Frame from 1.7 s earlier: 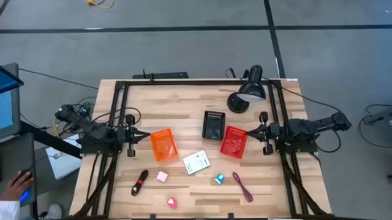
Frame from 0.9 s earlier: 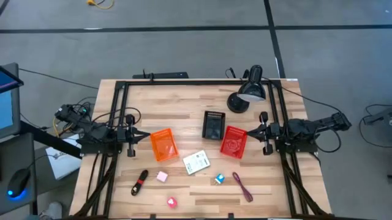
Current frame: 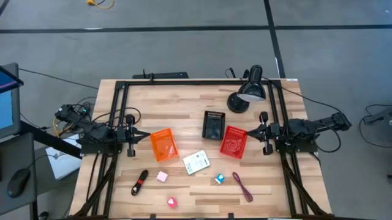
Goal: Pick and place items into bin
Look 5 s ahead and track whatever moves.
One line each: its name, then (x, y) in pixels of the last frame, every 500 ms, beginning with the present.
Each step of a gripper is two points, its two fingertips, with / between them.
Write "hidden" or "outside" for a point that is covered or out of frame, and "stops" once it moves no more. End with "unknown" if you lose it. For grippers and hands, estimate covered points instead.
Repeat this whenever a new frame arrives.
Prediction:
black cable with red strap: (140, 183) (140, 183) (140, 183) (140, 183) (140, 183) (140, 183) hidden hidden hidden hidden (159, 141)
robot's left gripper: (150, 135)/(150, 135) (150, 135)/(150, 135) (150, 134)/(150, 134) (142, 130)/(142, 131) (145, 136)/(144, 144) (146, 170)/(146, 175) (136, 177)/(140, 184) (136, 177)/(141, 186) (140, 177)/(142, 182) (147, 152)/(149, 155) (162, 137)/(164, 139)

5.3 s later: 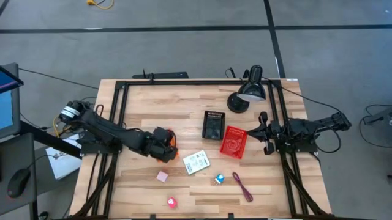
purple coiled cable: (243, 187) (243, 187) (243, 187) (243, 187) (243, 187) (243, 187) (243, 187) (240, 187) (223, 173) (188, 129) (164, 140)
robot's left gripper: (167, 144)/(170, 145) (163, 143)/(168, 146) (168, 139)/(173, 144) (170, 136)/(174, 142) (162, 126)/(166, 132) (161, 120)/(165, 125) (161, 118)/(166, 123) (157, 114)/(160, 119) (142, 99)/(147, 105) (135, 94)/(141, 99) (135, 96)/(141, 102)
robot's right gripper: (246, 133)/(246, 133) (245, 132)/(245, 132) (246, 127)/(246, 127) (246, 133)/(245, 131) (235, 166)/(233, 159) (243, 187)/(246, 181) (241, 187)/(244, 182) (242, 184)/(243, 181) (224, 180)/(224, 180) (183, 127)/(183, 127) (160, 138)/(160, 138)

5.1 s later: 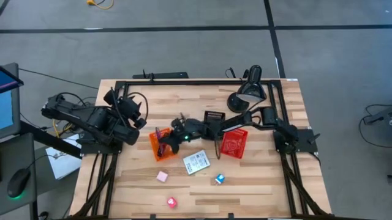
robot's left gripper: (135, 97)/(141, 102) (136, 99)/(141, 104) (136, 99)/(141, 104) (136, 99)/(141, 104) (136, 105)/(141, 111) (160, 149)/(159, 156) (163, 161)/(162, 168) (165, 162)/(163, 169) (168, 174)/(164, 183) stops
robot's right gripper: (158, 141)/(159, 140) (160, 137)/(161, 136) (162, 138)/(163, 136) (160, 140)/(162, 136) (170, 161)/(168, 159) (199, 151)/(198, 148) (199, 151)/(199, 147) (199, 146)/(199, 142) stops

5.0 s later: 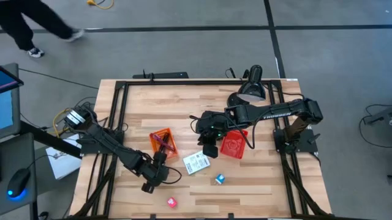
light pink charger: hidden hidden hidden (205, 129) (214, 116) hidden hidden (216, 122) stops
robot's left gripper: (165, 173)/(162, 182) (166, 174)/(163, 182) (179, 170)/(176, 178) (206, 124)/(205, 133) (216, 112)/(215, 119) (216, 115)/(214, 122) (215, 116)/(213, 124) (209, 106)/(207, 115) (186, 98)/(187, 108) (172, 107)/(172, 117) (156, 112)/(157, 122)
robot's right gripper: (198, 144)/(199, 141) (198, 144)/(199, 141) (208, 143)/(209, 139) (225, 136)/(225, 132) (226, 136)/(225, 132) (225, 136)/(225, 133) (224, 136)/(224, 132) (222, 138)/(222, 134) (225, 162)/(225, 160) (229, 176)/(228, 173) (232, 177)/(231, 174)

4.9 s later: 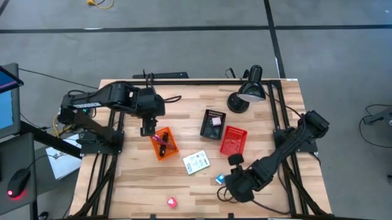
robot's right gripper: (232, 179)/(231, 176) (225, 175)/(224, 172) (218, 178)/(218, 176) (224, 182)/(223, 179) (222, 182)/(221, 180) (220, 178)/(219, 176) (220, 179)/(219, 177) (220, 183)/(218, 177) (221, 188)/(218, 178) (223, 183)/(219, 176) (222, 182)/(217, 173)

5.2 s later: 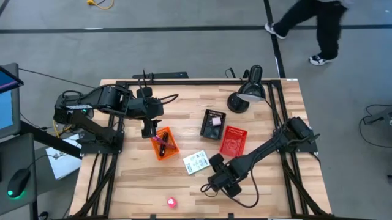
robot's right gripper: (222, 181)/(217, 173) (222, 183)/(217, 175) (221, 183)/(217, 175) (219, 182)/(217, 175) (214, 169)/(212, 162) (213, 166)/(212, 160) (213, 172)/(211, 162) (213, 172)/(211, 163) (213, 173)/(211, 163) (213, 171)/(211, 163) (212, 164)/(211, 158)

